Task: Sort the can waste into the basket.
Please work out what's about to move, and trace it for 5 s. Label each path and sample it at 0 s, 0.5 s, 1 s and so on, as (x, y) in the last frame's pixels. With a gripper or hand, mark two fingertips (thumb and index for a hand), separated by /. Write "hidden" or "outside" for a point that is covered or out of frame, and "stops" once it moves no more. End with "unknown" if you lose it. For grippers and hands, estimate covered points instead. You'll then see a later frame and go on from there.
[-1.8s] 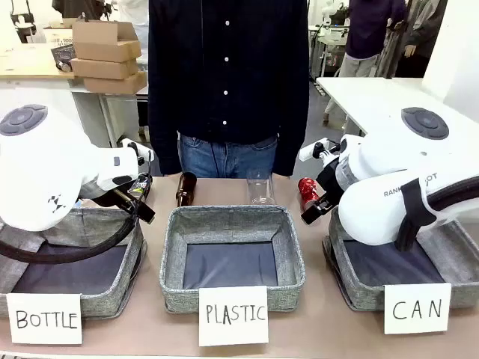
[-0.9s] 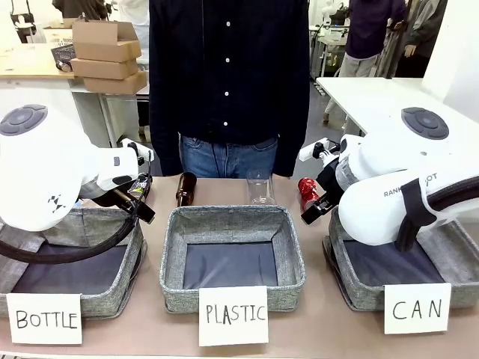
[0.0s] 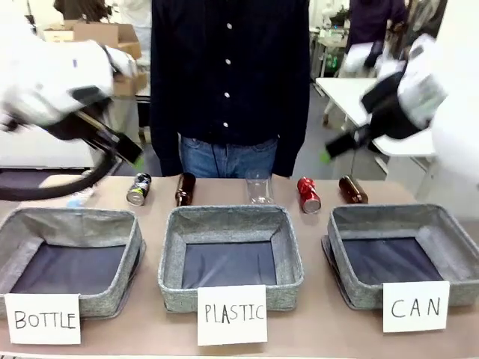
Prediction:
brown glass bottle: (186, 191) (186, 191) (186, 191) (186, 191) (194, 181) hidden hidden (104, 219) (83, 249) (71, 264) (70, 264)
hand on the left: (180, 180)/(174, 186) (180, 179)/(173, 185) (187, 173)/(179, 180) (193, 175)/(179, 183) (205, 178)/(183, 185) outside outside (116, 218)/(81, 233) (116, 205)/(85, 221) (154, 186)/(137, 197) (171, 177)/(163, 184)
hand on the right: (274, 179)/(281, 186) (274, 179)/(281, 186) (274, 179)/(281, 186) (273, 179)/(281, 186) (274, 178)/(281, 185) (274, 178)/(281, 185) (274, 178)/(281, 184) (275, 177)/(281, 183) (273, 177)/(280, 182) (262, 177)/(269, 183) (252, 177)/(259, 184)
robot's left gripper: (139, 167)/(104, 150) (143, 157)/(109, 142) (92, 92)/(82, 117) (98, 101)/(96, 135) (87, 94)/(87, 130) stops
robot's right gripper: (352, 150)/(321, 162) (355, 148)/(326, 154) (402, 132)/(414, 98) (410, 124)/(431, 78) (422, 121)/(448, 72) (376, 139)/(366, 108) (357, 159)/(327, 152) (353, 159)/(323, 152) (333, 180)/(305, 179) (315, 193)/(293, 193) (310, 197)/(305, 197)

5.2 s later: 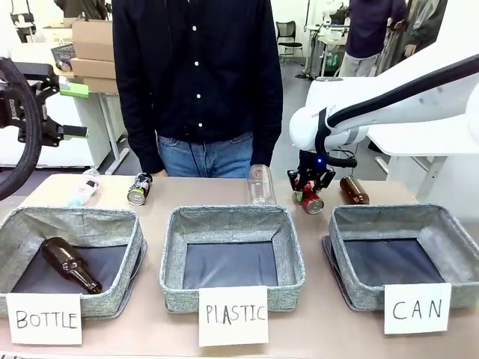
crushed red can: (309, 195) (310, 194) (340, 200) (377, 209) (398, 223) (393, 247) (390, 261) stops
large clear plastic bottle: (261, 192) (261, 192) (253, 179) (243, 164) (237, 154) hidden hidden (228, 267) (230, 263) stops
hand on the left: (166, 177)/(159, 184) (171, 176)/(162, 184) (176, 176)/(168, 184) (181, 176)/(174, 183) (185, 177)/(177, 183) (184, 177)/(177, 183) (182, 176)/(175, 183) (177, 176)/(170, 183) (176, 176)/(168, 183) (174, 177)/(167, 183) (164, 177)/(157, 183)
hand on the right: (250, 177)/(257, 183) (254, 177)/(260, 183) (247, 164)/(257, 179) (237, 147)/(252, 174) (231, 137)/(249, 171) outside outside (223, 255)/(248, 275) (238, 174)/(245, 188) (263, 177)/(269, 182) (256, 177)/(263, 182)
robot's left gripper: (88, 95)/(87, 131) (88, 95)/(87, 131) (88, 95)/(87, 130) (88, 95)/(87, 130) (88, 95)/(87, 130) (88, 95)/(87, 130) (88, 95)/(87, 130) (88, 95)/(87, 130) (88, 95)/(87, 130) (88, 95)/(87, 130) (114, 127)/(98, 152)
robot's right gripper: (314, 197)/(301, 197) (314, 196)/(302, 197) (330, 172)/(317, 171) (401, 211)/(394, 214) (397, 216)/(390, 219) (402, 212)/(387, 218) (386, 195)/(375, 186) (379, 143)/(390, 105) (379, 155)/(384, 122) stops

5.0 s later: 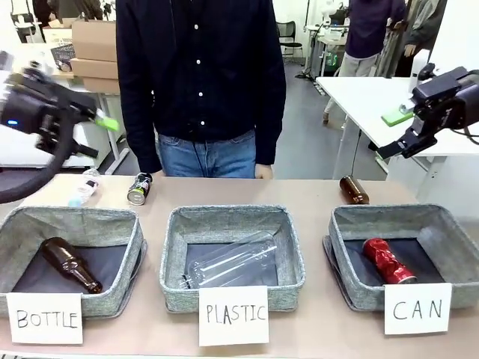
black Pepsi can: (139, 189) (139, 189) (139, 189) (139, 189) (139, 189) (139, 189) (140, 183) (141, 176) (130, 196) (115, 223) (130, 229)
brown glass bottle: (356, 193) (356, 193) (356, 193) (356, 193) (314, 152) (244, 84) hidden hidden hidden hidden hidden
hand on the left: (164, 177)/(157, 183) (167, 177)/(160, 183) (180, 177)/(172, 183) (188, 177)/(180, 183) stops
hand on the right: (256, 177)/(263, 182) (257, 177)/(264, 182) (261, 165)/(262, 171) (311, 179)/(332, 186) (300, 157)/(330, 165) (231, 93)/(247, 107) (222, 49)/(235, 57) (227, 9)/(240, 9) (227, 1)/(240, 0) stops
robot's left gripper: (114, 127)/(98, 152) (138, 166)/(112, 178) (138, 166)/(112, 178) (138, 174)/(110, 181) (149, 187)/(122, 189) (146, 197)/(137, 198) (143, 197)/(142, 197) (148, 189)/(135, 190) (147, 163)/(135, 167) (104, 243)/(103, 238) (105, 245)/(104, 239)

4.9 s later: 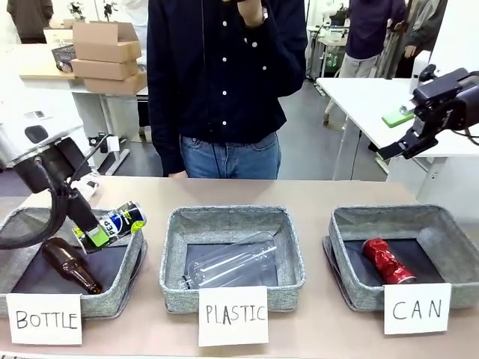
crushed red can: (388, 262) (388, 262) (388, 262) (388, 262) (388, 262) (392, 261) (399, 259) stops
black Pepsi can: (109, 227) (214, 236) (350, 226) (406, 224) (401, 230) (390, 251) (380, 266) stops
robot's left gripper: (102, 246)/(100, 240) (201, 258)/(205, 241) (331, 245)/(329, 224) (398, 241)/(390, 226) (388, 246)/(381, 229) (390, 251)/(380, 230) (398, 257)/(380, 225) (395, 262)/(364, 239) (383, 244)/(351, 226) (383, 244)/(351, 226) (378, 234)/(346, 221)
robot's right gripper: (381, 155)/(385, 122) (454, 145)/(455, 114) outside outside outside outside outside outside (401, 154)/(403, 123) (398, 154)/(399, 123) (424, 149)/(428, 116)

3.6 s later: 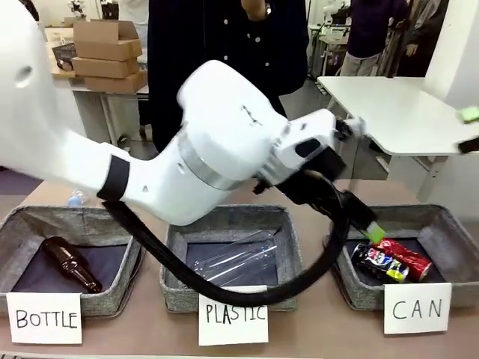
hand on the left: outside outside outside outside outside outside outside outside (187, 177)/(180, 183) (191, 152)/(183, 157) (208, 28)/(199, 26)
robot's left gripper: (385, 248)/(354, 229) (383, 244)/(351, 226) (382, 240)/(350, 224) (375, 230)/(344, 219) (288, 133)/(273, 156) (215, 121)/(214, 153) (215, 121)/(214, 153) (215, 121)/(214, 153) (169, 123)/(175, 160) (93, 96)/(99, 138) (94, 95)/(99, 138)
robot's right gripper: (460, 151)/(460, 120) (398, 153)/(399, 123) (399, 153)/(400, 122) (419, 151)/(422, 118) (411, 154)/(413, 122) (338, 143)/(340, 103) stops

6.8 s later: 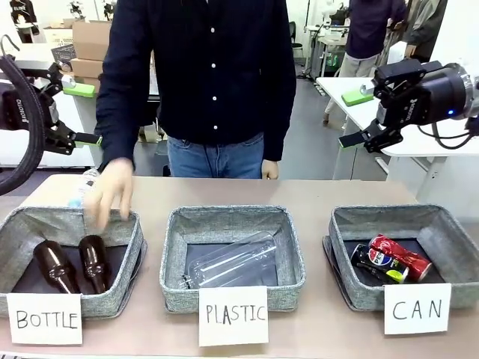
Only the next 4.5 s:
small plastic bottle with blue cap: (84, 189) (84, 189) (84, 189) (84, 189) (155, 171) hidden hidden (194, 231) (200, 252) (201, 256)
hand on the left: (125, 217)/(100, 230) (147, 197)/(130, 207) (168, 177)/(161, 184) (109, 157)/(95, 165) (166, 174)/(140, 179) outside outside (212, 230)/(177, 238) (197, 179)/(182, 190) (178, 176)/(170, 183)
hand on the right: (263, 177)/(270, 182) (258, 177)/(265, 182) (252, 177)/(259, 183) (257, 178)/(263, 184) (269, 178)/(276, 184) (268, 178)/(276, 184) (268, 178)/(275, 184) (271, 177)/(278, 182) (268, 177)/(275, 183) (258, 177)/(265, 183)

